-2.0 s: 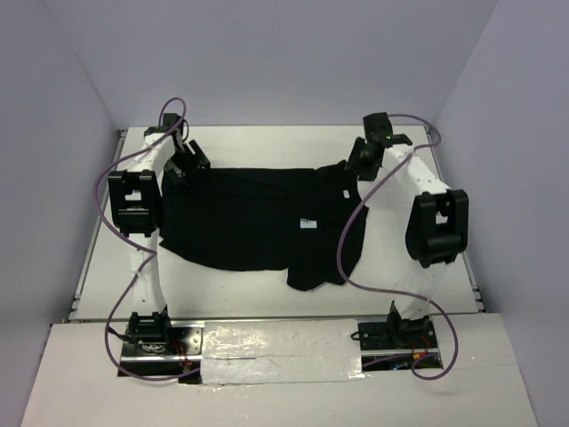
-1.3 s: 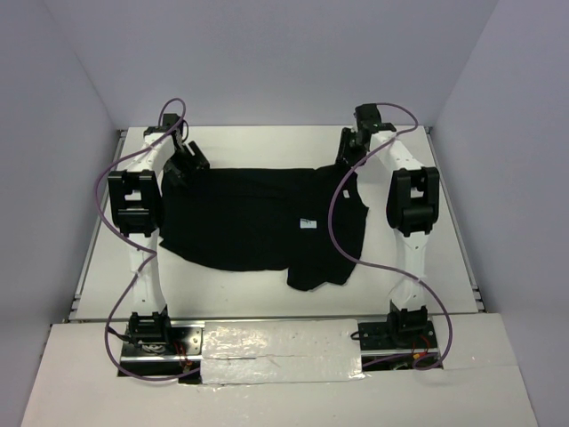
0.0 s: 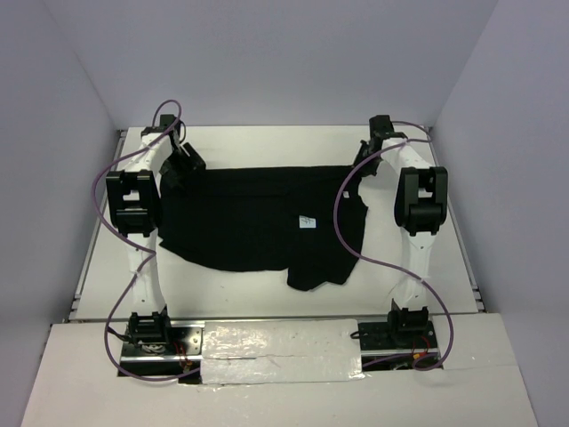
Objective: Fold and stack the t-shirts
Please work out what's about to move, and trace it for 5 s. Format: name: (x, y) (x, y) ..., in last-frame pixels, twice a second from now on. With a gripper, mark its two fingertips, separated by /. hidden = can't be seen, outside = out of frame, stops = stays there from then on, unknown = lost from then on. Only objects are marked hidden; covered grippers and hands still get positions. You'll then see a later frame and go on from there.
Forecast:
robot's left gripper: (183, 190)/(202, 177) (174, 178)/(194, 162) (144, 229)/(165, 208) (156, 270)/(175, 252) (166, 256)/(172, 250) (166, 255)/(166, 255) (167, 253)/(167, 253) (163, 237)/(163, 237) (164, 236)/(164, 236) (164, 236)/(164, 236) (163, 221)/(163, 221)
robot's right gripper: (354, 176)/(354, 176) (353, 147)/(362, 151) (322, 194)/(347, 200) (302, 269)/(321, 266) (295, 263)/(313, 260) (290, 260)/(307, 256) (293, 261)/(311, 256) (309, 280)/(330, 275) (330, 277)/(352, 281) (327, 275)/(330, 276) (333, 250)/(333, 250)

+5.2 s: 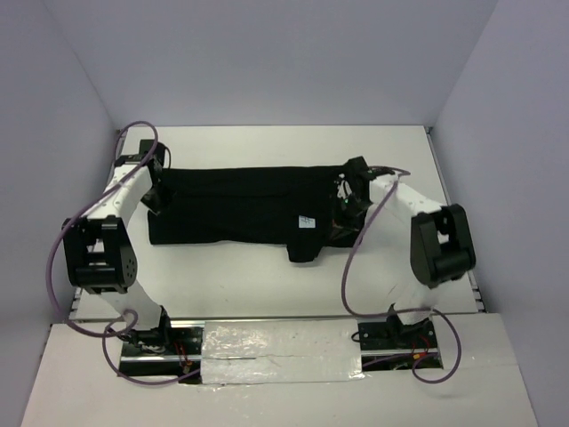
black t-shirt: (260, 208) (261, 201) (262, 198) stops
robot's left gripper: (165, 213)/(165, 213) (170, 200)/(170, 200) (173, 187)/(173, 187) (168, 201)/(168, 201) (157, 207)/(175, 191) (155, 238)/(176, 221) (164, 228)/(184, 211) (166, 227)/(186, 211) stops
robot's right gripper: (328, 240)/(328, 240) (320, 207)/(320, 207) (328, 205)/(328, 205) (325, 193)/(325, 193) (317, 180)/(324, 184) (302, 178)/(313, 181) (310, 187)/(310, 187) (314, 164)/(320, 166) (308, 191)/(319, 195) (301, 186)/(313, 190) (306, 184)/(306, 184)

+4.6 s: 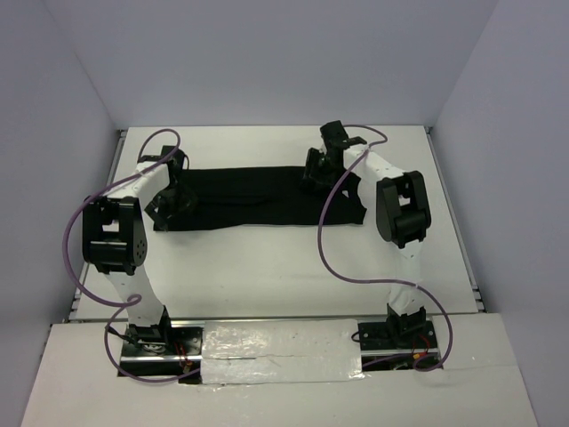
robot's left gripper: (167, 230)/(188, 214) (167, 229)/(188, 214) (167, 229)/(188, 214) (159, 231)/(181, 215) (164, 232)/(183, 216) (163, 233)/(181, 218) (146, 234)/(166, 221) (156, 201)/(178, 185) (169, 210)/(189, 196) (175, 207)/(194, 193) (165, 209)/(184, 194)
robot's right gripper: (301, 185)/(313, 190) (307, 183)/(307, 183) (318, 168)/(322, 171) (323, 177)/(333, 183) (338, 204)/(345, 207) (345, 208)/(354, 211) (355, 198)/(368, 200) (311, 162)/(321, 163) (270, 192)/(272, 192) (258, 199)/(259, 199) (258, 190)/(260, 191)

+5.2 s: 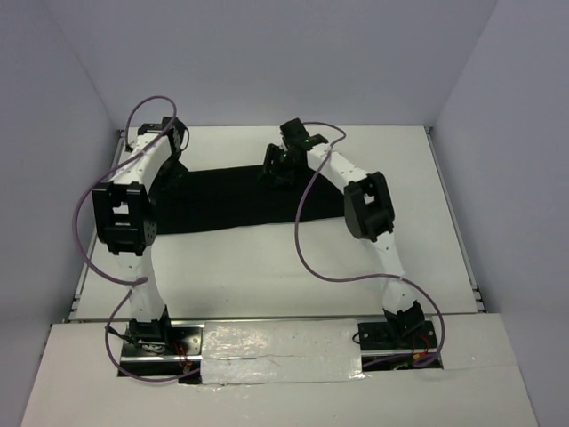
black t-shirt: (255, 196) (255, 196) (265, 200) (281, 207) (284, 212) (284, 212) (283, 212) (282, 211) (287, 222) (293, 223) (294, 226)
robot's left gripper: (154, 203)/(173, 186) (150, 224)/(168, 210) (178, 229)/(182, 226) (257, 265)/(275, 262) (250, 242)/(280, 236) (207, 248)/(235, 238) (219, 276)/(241, 265) (236, 277)/(239, 275) (241, 285)/(243, 284) (260, 288)/(270, 283) (268, 259)/(291, 250)
robot's right gripper: (259, 180)/(272, 185) (322, 184)/(338, 192) (322, 185)/(337, 192) (295, 160)/(309, 166) (319, 130)/(339, 139) (293, 240)/(318, 245) (282, 285)/(304, 287) (278, 283)/(278, 283) (321, 291)/(321, 291) (333, 288)/(335, 287) (313, 256)/(329, 253)

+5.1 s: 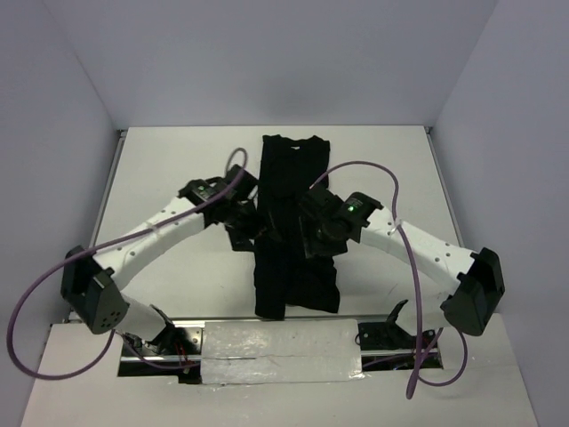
robot's left gripper: (256, 251)/(279, 240) (239, 233)/(257, 224) (263, 215)/(278, 208) (262, 202)/(277, 193) (252, 220)/(271, 211) (255, 243)/(275, 235) (254, 244)/(274, 236) (254, 245)/(274, 237) (254, 245)/(274, 237) (280, 212)/(298, 205) (322, 206)/(332, 199)
robot's right gripper: (309, 257)/(327, 254) (290, 283)/(306, 281) (290, 292)/(290, 292) (314, 300)/(318, 299) (302, 269)/(314, 268) (309, 277)/(312, 277) (304, 273)/(304, 273) (296, 268)/(296, 268) (296, 263)/(302, 264) (326, 254)/(339, 256) (334, 280)/(339, 281)

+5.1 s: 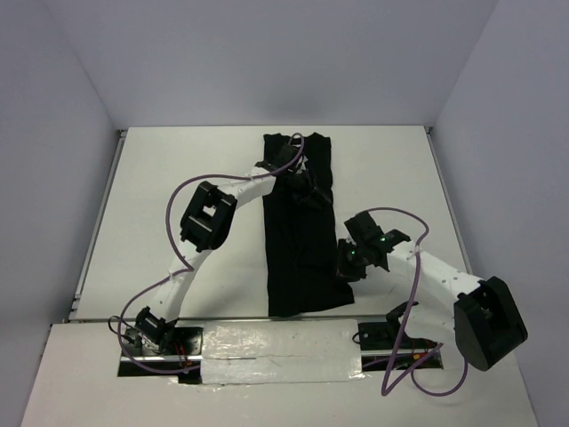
robot's left gripper: (322, 209)/(330, 203) (319, 187)/(325, 180) (310, 174)/(321, 162) (248, 172)/(260, 158) (246, 226)/(259, 214) (259, 250)/(263, 247) (279, 276)/(279, 276) (297, 288)/(297, 288) (302, 286)/(302, 286) (291, 280)/(291, 280) (268, 254)/(268, 254)
robot's right gripper: (331, 279)/(335, 280) (326, 285)/(330, 286) (321, 255)/(328, 257) (288, 262)/(294, 262) (290, 281)/(300, 280) (293, 283)/(293, 283) (300, 281)/(300, 281) (303, 285)/(303, 285) (307, 282)/(307, 282) (306, 280)/(306, 280) (295, 292)/(305, 291)

